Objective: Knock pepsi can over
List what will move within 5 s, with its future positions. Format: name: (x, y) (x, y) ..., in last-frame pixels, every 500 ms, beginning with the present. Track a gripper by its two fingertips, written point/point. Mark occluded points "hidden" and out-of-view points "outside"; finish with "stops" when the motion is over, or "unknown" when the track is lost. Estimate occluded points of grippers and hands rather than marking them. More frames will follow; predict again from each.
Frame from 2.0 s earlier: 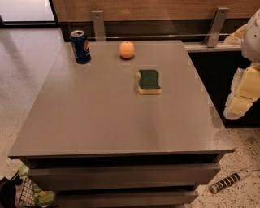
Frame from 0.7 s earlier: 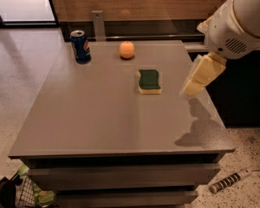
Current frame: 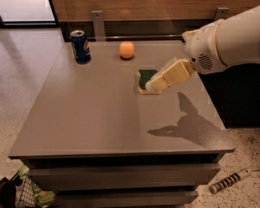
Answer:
robot gripper: (149, 87)/(184, 35) (134, 62)/(174, 17) (127, 50)/(169, 5) (120, 44)/(162, 1) (109, 42)/(149, 5) (97, 41)/(137, 10) (87, 43)/(125, 18) (76, 47)/(113, 23) (69, 48)/(104, 28) (64, 52)/(97, 32) (65, 54)/(94, 38)

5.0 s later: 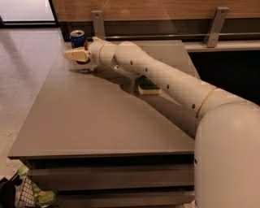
blue Pepsi can: (80, 47) (80, 47) (78, 48) (76, 48) (77, 47) (81, 43) (85, 39) (86, 41) (85, 46) (83, 53) (82, 61)
robot gripper: (65, 54)/(94, 38) (69, 50)/(86, 40) (69, 48)/(82, 40) (68, 49)/(81, 41) (69, 48)/(82, 40) (72, 45)/(85, 36) (77, 41)/(88, 32) (78, 44)/(89, 35) (78, 50)/(88, 40) (76, 57)/(86, 48) (74, 65)/(84, 55)

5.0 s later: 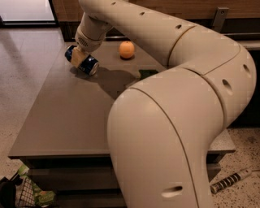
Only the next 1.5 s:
blue Pepsi can: (82, 61) (80, 62) (79, 64) (78, 65)
robot gripper: (74, 65)/(84, 55) (73, 66)/(83, 57) (71, 68)/(81, 59) (69, 69)/(80, 60)

